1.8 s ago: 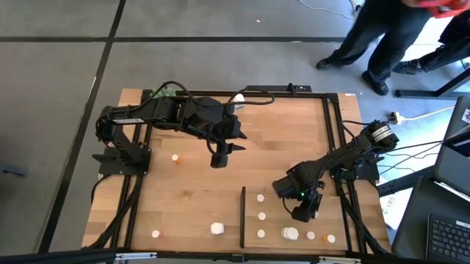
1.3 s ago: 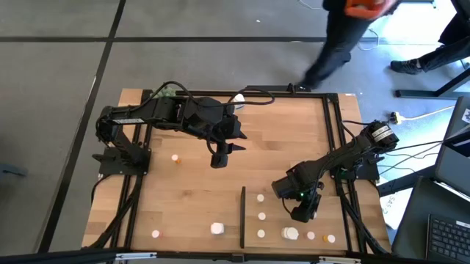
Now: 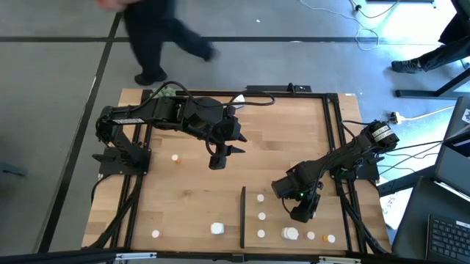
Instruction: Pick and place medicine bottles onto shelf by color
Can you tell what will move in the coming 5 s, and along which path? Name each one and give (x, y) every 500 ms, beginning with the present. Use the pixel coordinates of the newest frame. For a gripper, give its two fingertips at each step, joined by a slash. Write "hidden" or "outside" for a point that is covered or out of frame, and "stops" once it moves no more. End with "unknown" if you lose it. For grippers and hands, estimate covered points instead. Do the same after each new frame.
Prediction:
robot's left gripper: (247, 142)/(245, 151) (247, 142)/(245, 151) (247, 142)/(245, 151) (247, 142)/(245, 151) (239, 143)/(237, 152) (211, 144)/(212, 153) (194, 150)/(197, 159) (185, 150)/(190, 157) (165, 146)/(173, 148) (170, 152)/(177, 154) (170, 155)/(177, 157)
robot's right gripper: (310, 218)/(313, 213) (310, 219)/(313, 212) (311, 219)/(315, 212) (310, 219)/(314, 212) (297, 196)/(300, 187) (284, 169)/(288, 159) (294, 148)/(298, 138) (296, 150)/(298, 139) (298, 149)/(297, 137) (290, 135)/(290, 123) (285, 125)/(287, 114)

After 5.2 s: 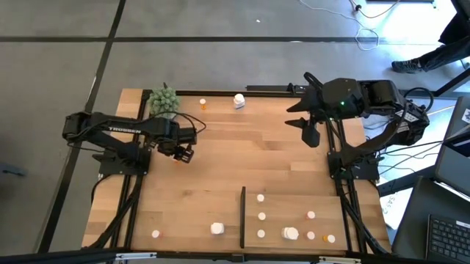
orange pill bottle with white cap: (176, 159) hidden (176, 159) (176, 159) (176, 159) (176, 159) (175, 159) (174, 158) (174, 158) (184, 169) (201, 160)
robot's left gripper: (172, 154)/(178, 157) (172, 148)/(178, 152) (177, 164)/(182, 167) (171, 171)/(177, 175) (173, 161)/(178, 164) (173, 158)/(178, 161) (174, 156)/(179, 159) (174, 158)/(177, 159) (176, 160)/(177, 161) (185, 172)/(186, 174) (200, 165)/(201, 167)
robot's right gripper: (285, 123)/(287, 112) (285, 125)/(287, 114) (285, 125)/(287, 114) (285, 125)/(287, 114) (284, 123)/(285, 112) (282, 119)/(284, 108) (282, 115)/(284, 105) (282, 115)/(284, 105) (282, 115)/(284, 105) (282, 120)/(284, 109) (260, 142)/(257, 131)

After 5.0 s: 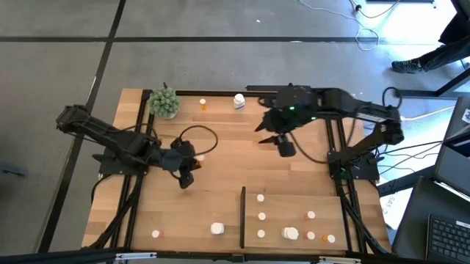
orange pill bottle with white cap: (201, 160) (207, 153) (245, 155) (250, 153) (255, 150) stops
robot's left gripper: (200, 165)/(201, 167) (205, 157)/(206, 159) (205, 157)/(205, 157) (206, 152)/(206, 153) (207, 139)/(207, 139) (223, 133)/(223, 133) (245, 129)/(245, 129) (257, 133)/(257, 133) (250, 136)/(250, 136) (247, 141)/(247, 141) (246, 141)/(246, 141)
robot's right gripper: (260, 142)/(257, 131) (225, 153)/(220, 143) (217, 151)/(212, 142) (234, 141)/(230, 132) (258, 130)/(256, 120) (273, 123)/(275, 114) (280, 132)/(283, 124) (284, 137)/(287, 130) (283, 141)/(284, 133) (268, 146)/(270, 139) (265, 152)/(268, 145)

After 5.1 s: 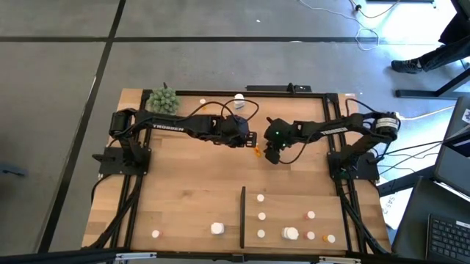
orange pill bottle with white cap: (256, 150) (255, 150) (254, 150) (254, 150) (252, 151) (247, 151) (245, 152) hidden hidden hidden hidden
robot's left gripper: (246, 141)/(246, 141) (246, 141)/(246, 141) (246, 141)/(246, 141) (245, 142)/(245, 142) (245, 142)/(245, 142) (243, 142)/(243, 142) (238, 145)/(238, 145) (244, 153)/(244, 153) (246, 159)/(246, 159) stops
robot's right gripper: (264, 152)/(267, 145) (259, 152)/(261, 146) (255, 153)/(257, 147) (263, 154)/(264, 146) (257, 156)/(257, 148) (251, 153)/(250, 145) (260, 148)/(261, 139) (274, 149)/(273, 140) (283, 153)/(280, 144) stops

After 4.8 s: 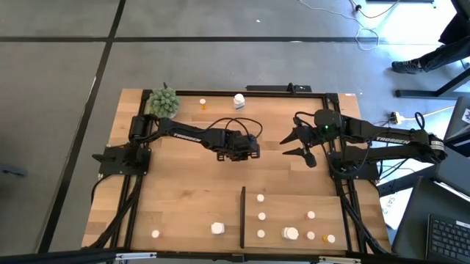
orange pill bottle with white cap: hidden hidden (244, 150) (245, 150) hidden hidden (234, 145) (233, 145) (233, 144) hidden (233, 142)
robot's left gripper: (246, 157)/(247, 157) (248, 155)/(251, 155) (246, 152)/(253, 153) (246, 151)/(254, 152) (246, 152)/(254, 152) (236, 139)/(242, 145) (230, 136)/(229, 145) (231, 139)/(230, 147) stops

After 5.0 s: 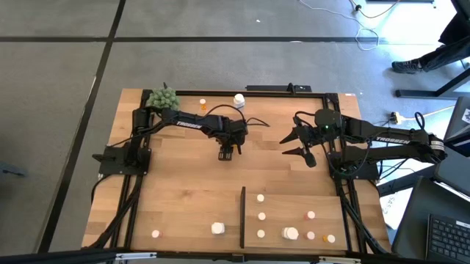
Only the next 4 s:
orange pill bottle with white cap: (233, 142) hidden hidden hidden (255, 138) (257, 142) (259, 145) stops
robot's left gripper: (229, 142)/(229, 149) (229, 144)/(229, 147) (235, 142)/(235, 146) (242, 135)/(242, 139) (253, 139)/(253, 143) (257, 143)/(258, 148) stops
robot's right gripper: (282, 153)/(280, 143) (282, 153)/(280, 143) (282, 153)/(280, 143) (282, 152)/(279, 143) (277, 144)/(277, 136) (269, 147)/(268, 138) (264, 148)/(263, 139) stops

